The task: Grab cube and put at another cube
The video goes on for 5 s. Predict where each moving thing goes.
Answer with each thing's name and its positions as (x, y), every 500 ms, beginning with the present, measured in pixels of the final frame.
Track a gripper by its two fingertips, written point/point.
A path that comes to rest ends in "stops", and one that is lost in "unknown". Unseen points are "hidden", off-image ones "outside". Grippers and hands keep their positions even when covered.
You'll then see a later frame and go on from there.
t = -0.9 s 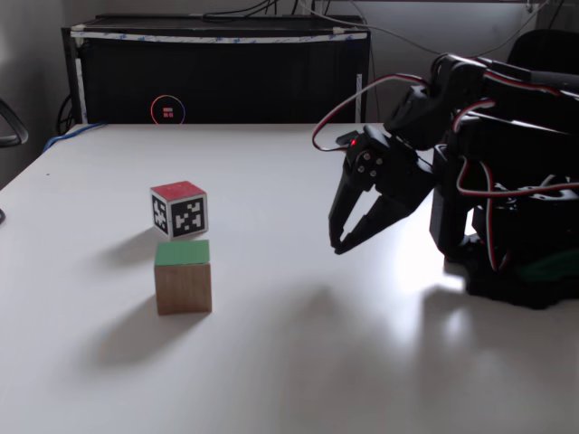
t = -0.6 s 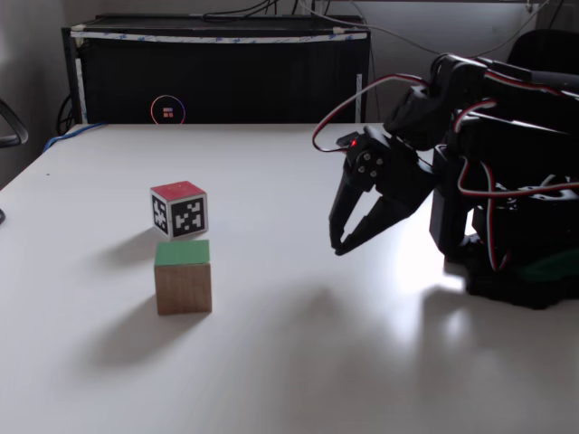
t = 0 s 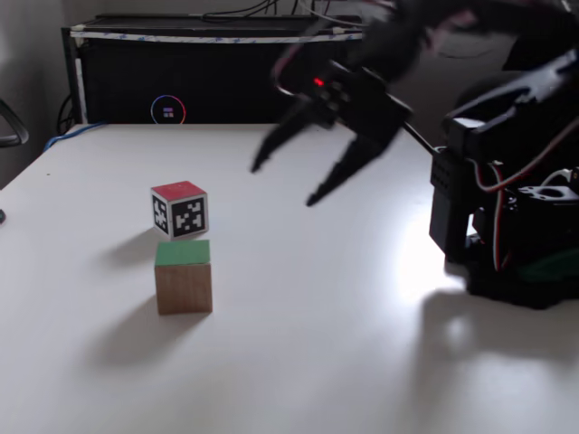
wooden cube with green top: (184, 277) (184, 277) (184, 277) (181, 258) (179, 239) (178, 218) (179, 191) (180, 164) (180, 158) (178, 166) (177, 169)
gripper: (307, 208)/(260, 182) (251, 225)/(178, 212) (223, 250)/(143, 243) (219, 282)/(146, 282) (213, 290)/(164, 290) (202, 209)/(155, 198) (211, 144)/(175, 129) (205, 165)/(171, 153) (195, 174)/(160, 162) (195, 179)/(150, 165) (228, 140)/(184, 105)

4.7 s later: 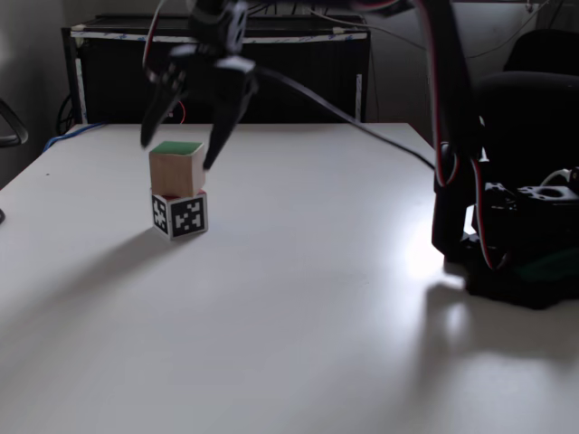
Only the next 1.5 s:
gripper: (201, 173)/(150, 158) (280, 213)/(260, 197) (336, 255)/(333, 254) (339, 256)/(338, 256)

